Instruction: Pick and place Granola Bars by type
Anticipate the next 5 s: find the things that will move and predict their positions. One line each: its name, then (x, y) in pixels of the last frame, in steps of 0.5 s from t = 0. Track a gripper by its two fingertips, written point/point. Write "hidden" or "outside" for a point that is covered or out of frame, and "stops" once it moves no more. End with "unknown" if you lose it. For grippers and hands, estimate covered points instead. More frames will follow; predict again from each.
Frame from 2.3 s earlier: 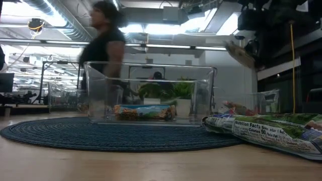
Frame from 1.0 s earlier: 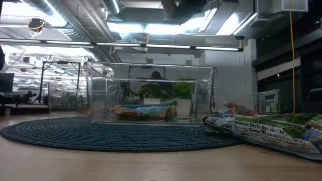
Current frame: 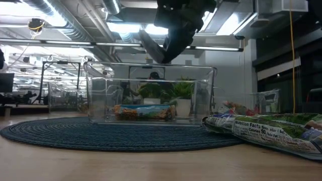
green granola bar: (152, 47) (153, 65) (158, 90) (160, 105) (162, 113) stops
robot's right gripper: (165, 61)/(164, 62) (169, 79)/(169, 80) (176, 95)/(177, 96) (179, 99)/(179, 100) (168, 84)/(168, 85) (182, 37)/(183, 39) (234, 7)/(227, 14) outside/(301, 7) outside outside outside

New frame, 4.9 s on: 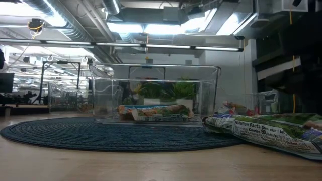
blue and red granola bar: hidden hidden hidden (254, 46) (234, 54) (232, 49) (232, 57) (234, 73) (235, 87) (234, 97) (233, 107)
robot's right gripper: outside outside (318, 63)/(314, 64) (265, 52)/(264, 53) (240, 57)/(240, 58) (236, 44)/(236, 44) (243, 49)/(244, 49) (247, 66)/(248, 67) (242, 89)/(243, 89) (242, 99)/(243, 99) (241, 98)/(243, 97)

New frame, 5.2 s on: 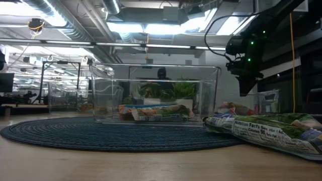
green granola bar: (279, 124) (279, 124) (279, 124) (279, 124) (279, 124) (279, 124) (279, 125) (287, 106) (295, 78) (269, 63) (230, 34)
robot's right gripper: (241, 94)/(243, 94) (240, 82)/(241, 83) (251, 47)/(247, 48) (250, 23)/(245, 28) (264, 55)/(264, 62) (260, 82)/(271, 104) (262, 121)/(275, 132) (275, 119)/(278, 122) (310, 72)/(311, 73) (268, 64)/(269, 66) (229, 34)/(229, 35)

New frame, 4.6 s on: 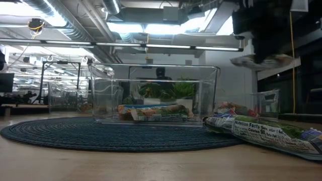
green granola bar: (262, 61) (226, 34) (203, 33) (175, 31) (169, 43) (162, 56) (155, 79) (147, 103) (145, 108) stops
robot's right gripper: (259, 62)/(259, 64) (225, 32)/(225, 33) (201, 31)/(201, 32) (173, 28)/(172, 29) (168, 29)/(168, 30) (163, 53)/(162, 54) (157, 69)/(157, 70) (162, 65)/(158, 71) (190, 64)/(186, 70) (214, 28)/(215, 33) outside

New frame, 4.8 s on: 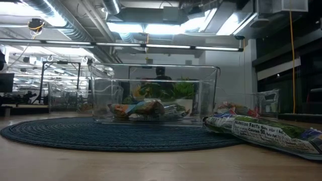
green and purple granola bar: (267, 134) (267, 134) (267, 134) (267, 134) (267, 134) (267, 134) (266, 133) (264, 131) (277, 128) (275, 37) (250, 10)
robot's right gripper: (235, 3)/(237, 10) outside outside/(273, 11) (299, 39)/(296, 61) (241, 80)/(269, 106) (243, 130)/(275, 138) (298, 140)/outside (311, 145)/outside outside (317, 25)/(317, 25) (269, 12)/(269, 12)

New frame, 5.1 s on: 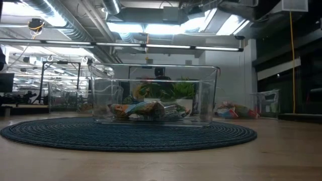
green and purple granola bar: (242, 10) (214, 10) (191, 8) (192, 3) (194, 2) (194, 2) hidden hidden hidden (112, 24) (102, 44)
robot's left gripper: outside outside outside outside outside outside outside outside outside (124, 6)/(124, 6) (102, 23)/(103, 22)
robot's right gripper: (260, 17)/(260, 17) (222, 27)/(222, 27) (198, 20)/(198, 20) (195, 9)/(195, 9) (190, 4)/(190, 4) (190, 6)/(191, 6) (189, 1)/(190, 2) outside outside (236, 3)/(239, 8) outside/(213, 6)

